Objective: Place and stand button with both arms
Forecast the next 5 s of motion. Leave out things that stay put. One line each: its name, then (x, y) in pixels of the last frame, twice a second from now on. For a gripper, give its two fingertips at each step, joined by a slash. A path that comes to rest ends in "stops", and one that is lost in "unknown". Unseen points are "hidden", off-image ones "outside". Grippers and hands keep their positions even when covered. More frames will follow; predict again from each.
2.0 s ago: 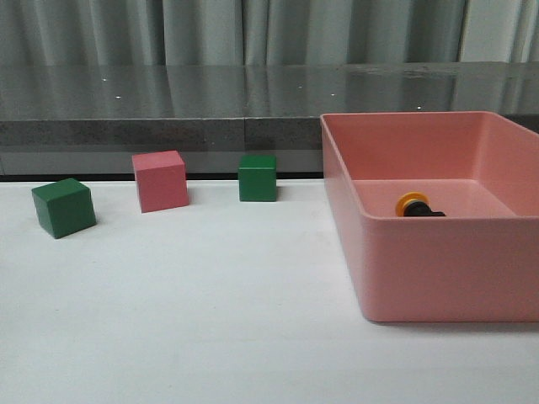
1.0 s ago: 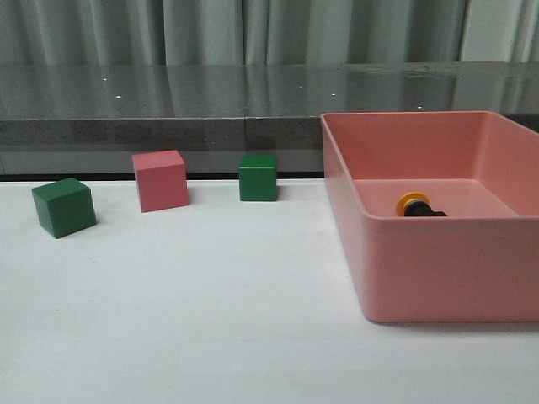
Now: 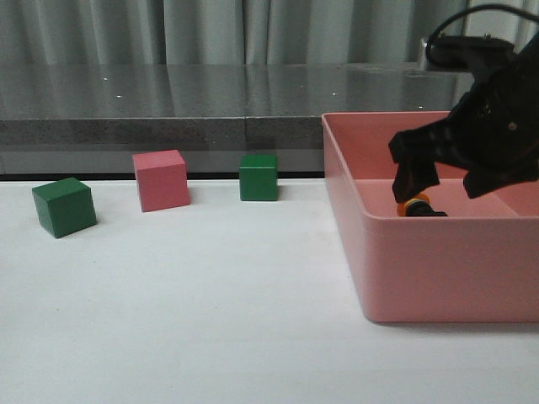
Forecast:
yellow-capped push button: (424, 215) (424, 219) (307, 66) (185, 168) (170, 260) stops
robot's right gripper: (412, 183)/(469, 181) (423, 231)/(455, 229) (317, 83)/(343, 72) (183, 204)/(196, 182) (184, 259)/(199, 229) (208, 102)/(231, 90) outside outside outside stops

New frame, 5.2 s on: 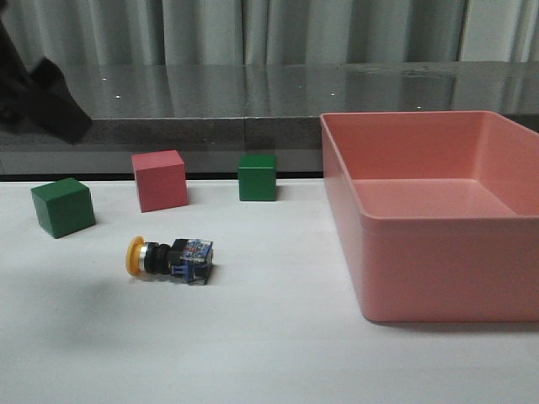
yellow-capped push button: (170, 260) (170, 260) (170, 260) (170, 260) (170, 260) (170, 260) (170, 260) (169, 246) (156, 167) (118, 179) (109, 213)
robot's left gripper: (31, 108)/(74, 142) (142, 181)/(156, 215) (137, 134)/(149, 158) (180, 199)/(172, 238) (162, 223)/(154, 262) (169, 250)/(164, 287) (171, 255)/(167, 291) (178, 265)/(175, 284) (158, 164)/(153, 183) (110, 153)/(87, 171) (114, 200)/(89, 217)

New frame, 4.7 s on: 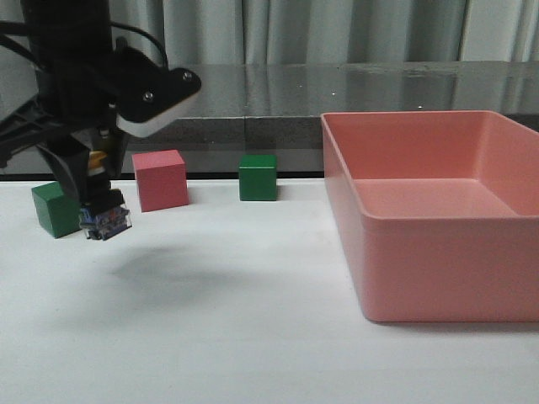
yellow-capped push button: (100, 196) (115, 225) (112, 235) stops
robot's left gripper: (104, 174)/(78, 190) (121, 205)/(97, 222) (129, 199)/(90, 227) (69, 169)/(26, 197) outside outside outside outside outside outside outside

